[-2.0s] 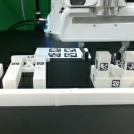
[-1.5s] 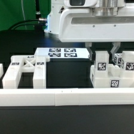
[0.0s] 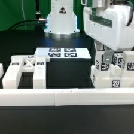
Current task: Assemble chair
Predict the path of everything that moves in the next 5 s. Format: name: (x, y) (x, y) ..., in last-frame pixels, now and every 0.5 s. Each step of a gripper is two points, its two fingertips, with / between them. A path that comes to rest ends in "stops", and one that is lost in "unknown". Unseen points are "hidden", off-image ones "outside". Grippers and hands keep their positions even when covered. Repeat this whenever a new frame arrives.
white chair seat: (114, 78) (112, 79) (111, 79) stops
white chair leg: (103, 65) (100, 65) (98, 66) stops
white chair leg: (129, 65) (127, 67) (127, 68) stops
gripper: (102, 58)/(106, 61) (100, 58)/(98, 62) (101, 54)/(104, 61) (97, 53)/(112, 61) (91, 50)/(116, 54) (93, 42)/(121, 43) (90, 42)/(117, 42) (88, 47)/(114, 47) (83, 58)/(107, 59) (82, 65)/(107, 67) (83, 75)/(108, 77)

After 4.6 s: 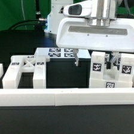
white chair seat: (111, 79) (111, 79) (113, 80) (113, 79) (109, 60) (102, 53) (94, 53) (90, 57) (91, 60) (91, 59) (91, 59)
white chair leg: (98, 66) (98, 66) (101, 66) (103, 64) (98, 45) (91, 41) (81, 49) (75, 62) (73, 72) stops
white chair leg: (127, 68) (127, 68) (129, 67) (129, 67) (127, 47) (120, 42) (110, 50) (102, 65) (97, 77) stops
gripper: (82, 66)/(107, 68) (83, 76)/(108, 78) (86, 77)/(106, 79) (92, 73)/(94, 74) (85, 50)/(86, 50) (85, 49)/(86, 49) (74, 48)/(75, 48) (69, 50)/(70, 50) (67, 56)/(75, 57) (55, 54)/(77, 58) (46, 52)/(70, 55)

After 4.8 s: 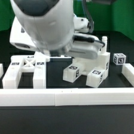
white chair backrest: (27, 71) (27, 71) (27, 71) (27, 71) (27, 71) (27, 71) (27, 71) (27, 71) (26, 71) (26, 71) (25, 58)
gripper: (49, 53)/(72, 57) (45, 52)/(70, 54) (31, 58)/(57, 57) (25, 61)/(52, 61) (22, 63)/(48, 62) (28, 66)/(55, 64) (26, 70)/(52, 67) (25, 78)/(50, 75) (27, 82)/(52, 80) (34, 81)/(45, 80) (35, 66)/(46, 65)

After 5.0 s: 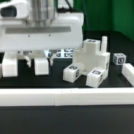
white chair backrest: (25, 58) (22, 42) (28, 41) (49, 33) (64, 28) (76, 26) (88, 24) (91, 25) (96, 28) (96, 29) (93, 32)
gripper: (35, 66)/(46, 65) (34, 45)/(46, 45) (31, 53)/(43, 52) (49, 36)/(60, 37) (55, 34)/(65, 35) (80, 27)/(91, 28) (84, 30)/(95, 31) (91, 32)/(103, 33) (99, 34)/(111, 35) (97, 36)/(109, 36) (96, 36)/(108, 36)

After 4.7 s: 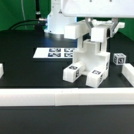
white chair seat: (91, 59) (90, 59) (88, 58) (86, 58) (85, 59) (84, 59) stops
white chair leg: (73, 72) (72, 72) (70, 72) (68, 72) (67, 72) (66, 73) stops
white chair leg: (96, 77) (94, 77) (93, 77) (91, 76) (90, 77) (89, 77) stops
white chair backrest: (95, 29) (92, 34) (89, 38) (87, 43) (86, 44) (85, 46) stops
gripper: (96, 36)/(108, 36) (96, 36)/(107, 37) (95, 41)/(106, 42) (90, 49)/(101, 50) (88, 53)/(99, 55) (84, 54)/(101, 56) (79, 53)/(104, 56) (81, 28)/(107, 28) (81, 24)/(107, 24) (70, 25)/(94, 23) (68, 24)/(91, 23)

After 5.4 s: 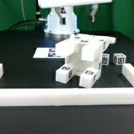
white chair seat: (84, 59) (84, 59) (84, 59) (84, 59) (84, 59) (84, 59) (84, 60) (85, 61) (92, 64) (95, 66) (99, 67)
white chair leg: (66, 73) (66, 73) (66, 73) (66, 73) (66, 73) (66, 73) (65, 72) (65, 72) (71, 75) (74, 77) (77, 77)
white chair leg: (89, 77) (89, 77) (89, 77) (89, 77) (89, 77) (89, 77) (86, 78) (84, 79) (90, 83) (92, 85) (91, 86)
white chair backrest: (85, 46) (85, 46) (85, 46) (85, 46) (85, 46) (85, 46) (86, 46) (88, 46) (95, 49) (99, 51) (102, 52)
gripper: (66, 24)/(88, 22) (64, 28)/(78, 25) (61, 31)/(71, 28) (66, 35)/(75, 31) (72, 38)/(81, 34) (66, 39)/(75, 35) (63, 46)/(73, 41) (75, 46)/(86, 41) (78, 47)/(91, 43) (76, 41)/(90, 36) (90, 48)/(106, 44)

